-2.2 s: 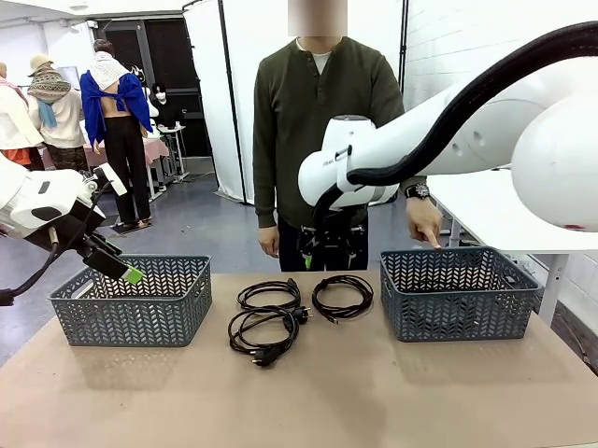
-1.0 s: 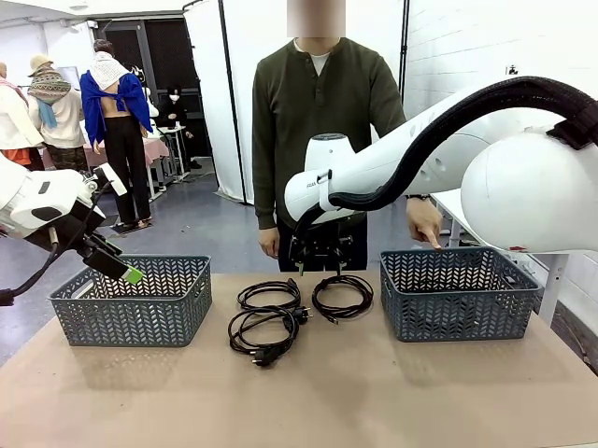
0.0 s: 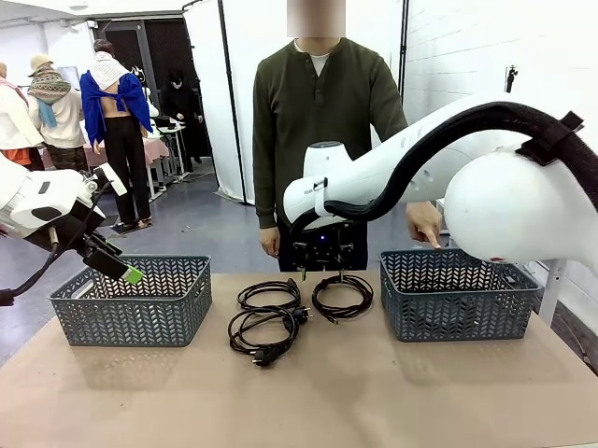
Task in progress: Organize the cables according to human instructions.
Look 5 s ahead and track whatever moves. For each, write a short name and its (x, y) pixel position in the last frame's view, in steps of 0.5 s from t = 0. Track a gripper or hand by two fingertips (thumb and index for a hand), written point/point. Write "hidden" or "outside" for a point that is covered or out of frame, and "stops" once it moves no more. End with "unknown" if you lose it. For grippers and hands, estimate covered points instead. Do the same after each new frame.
thin coiled black cable: (342, 298) (342, 298) (342, 298) (342, 298) (342, 298) (343, 298) (343, 292) (337, 275) (331, 250) (338, 240) (345, 232)
hand on the right: (418, 239)/(438, 248) (417, 239)/(438, 249) (417, 239)/(439, 249) (418, 240)/(439, 249) (419, 240)/(440, 249) (420, 240)/(441, 249) (419, 240)/(439, 248) (417, 239)/(434, 246) (410, 236)/(420, 241) (390, 243)/(396, 248) (372, 250)/(374, 254)
robot's right gripper: (339, 282)/(305, 279) (338, 289)/(305, 286) (338, 293)/(306, 290) (340, 295)/(309, 292) (340, 297)/(308, 294) (334, 300)/(312, 298) (323, 299)/(317, 299) (318, 290)/(314, 290) (303, 254)/(299, 254) (313, 243)/(310, 244) (336, 247)/(335, 249)

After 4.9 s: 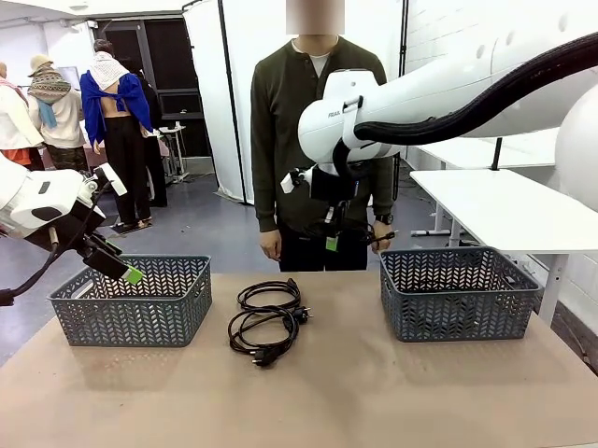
thin coiled black cable: (344, 232) (348, 231) (359, 229) (385, 231) (410, 239) (435, 246) (449, 263) (449, 294) (448, 306) stops
robot's right gripper: (332, 246)/(330, 249) (338, 247)/(337, 249) (342, 246)/(340, 248) (387, 245)/(386, 247) (429, 250)/(429, 252) (449, 260)/(449, 263) (452, 272)/(452, 274) (451, 271)/(453, 278) (450, 261)/(454, 279) (449, 252)/(453, 272) (449, 253)/(453, 273)

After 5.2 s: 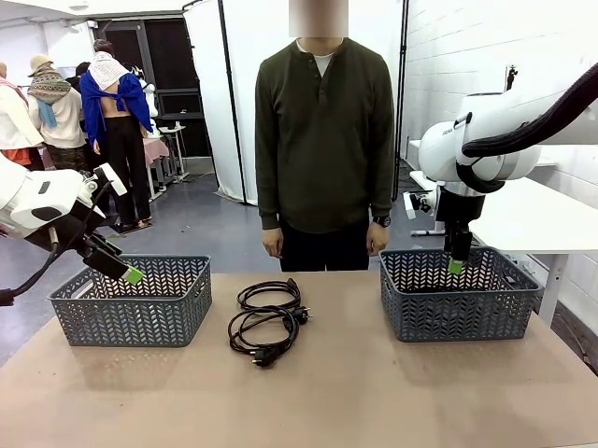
hand on the left: (279, 254)/(280, 259) (279, 254)/(280, 259) (279, 255)/(279, 259) (278, 254)/(279, 259) (279, 254)/(280, 259) (282, 255)/(284, 259) (289, 255)/(290, 259) (292, 253)/(293, 257) (294, 250)/(295, 255) (290, 251)/(291, 256) (282, 254)/(282, 258)
hand on the right: (369, 251)/(370, 256) (368, 251)/(369, 255) (367, 251)/(368, 255) (367, 251)/(368, 255) (369, 251)/(370, 256) (381, 248)/(383, 253) (404, 238)/(414, 246) (413, 237)/(425, 246) (418, 238)/(431, 248) stops
robot's right gripper: (449, 253)/(453, 273) (449, 253)/(453, 273) (449, 252)/(453, 273) (431, 244)/(429, 260) (412, 243)/(404, 260) (399, 270)/(391, 291) (397, 274)/(389, 295) (398, 274)/(389, 295) (398, 274)/(389, 295) (398, 274)/(389, 295) (390, 276)/(378, 295)

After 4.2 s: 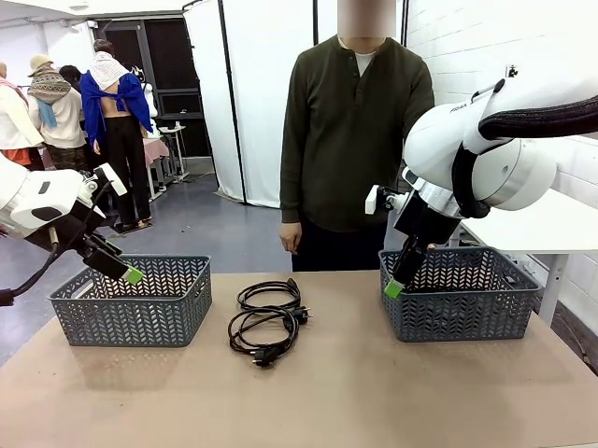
hand on the left: (295, 249)/(296, 254) (287, 252)/(287, 257) (278, 255)/(278, 259) stops
robot's right gripper: (398, 274)/(389, 295) (398, 274)/(389, 295) (377, 276)/(357, 292) (355, 289)/(319, 292) (351, 291)/(314, 293) (351, 291)/(314, 293) (349, 297)/(306, 298) (338, 308)/(295, 303) (330, 314)/(288, 308) (333, 311)/(290, 306) (332, 325)/(293, 314)

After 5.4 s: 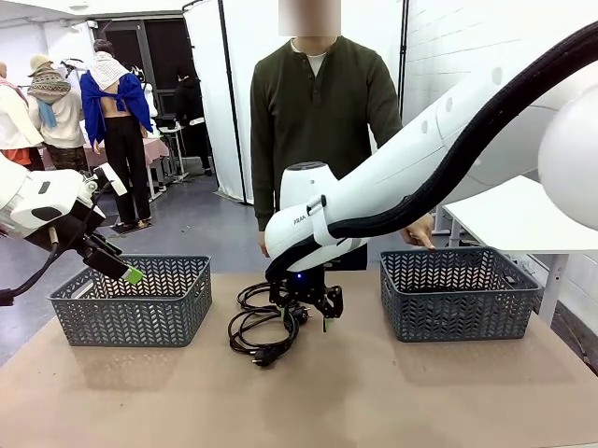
coiled black power cord: (263, 333) (263, 333) (263, 333) (264, 333) (266, 335) (268, 336) (274, 336) (279, 329) (290, 312) (306, 295) (314, 289)
hand on the right: (410, 240)/(434, 249) (410, 240)/(434, 249) (410, 240)/(434, 249) (410, 240)/(434, 249) (410, 240)/(434, 249) (410, 240)/(434, 249) (410, 240)/(434, 249) (410, 240)/(434, 249) (401, 241)/(421, 249) (381, 246)/(390, 250) (374, 247)/(378, 251)
robot's right gripper: (324, 331)/(286, 321) (318, 335)/(281, 326) (320, 339)/(284, 331) (320, 343)/(285, 335) (322, 346)/(287, 338) (314, 346)/(289, 341) (309, 345)/(302, 344) (311, 343)/(305, 342) (318, 313)/(311, 312) (336, 286)/(329, 288) (348, 270)/(343, 272)

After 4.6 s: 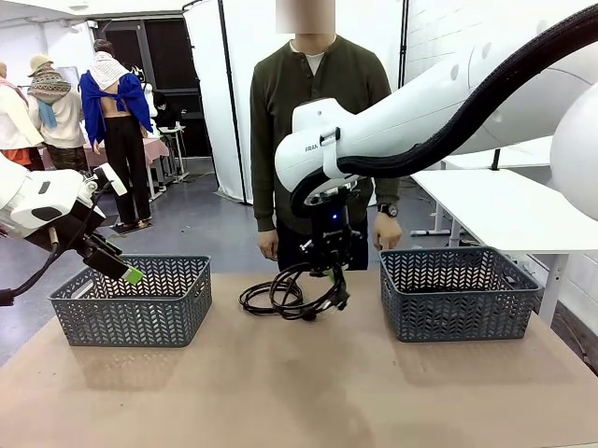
coiled black power cord: (309, 291) (316, 288) (322, 285) (355, 271) (395, 253) (424, 245) (447, 243) (447, 243) (446, 247) (451, 257) (448, 269)
hand on the right: (377, 246)/(384, 250) (373, 248)/(376, 251) (368, 249)/(369, 253) stops
robot's right gripper: (341, 280)/(334, 282) (348, 269)/(342, 272) (347, 269)/(342, 271) (363, 259)/(358, 261) (406, 236)/(402, 239) (439, 229)/(438, 232) (443, 230)/(443, 232) (443, 230)/(443, 232) (439, 234)/(440, 237) (441, 244)/(443, 246) (441, 246)/(443, 250)

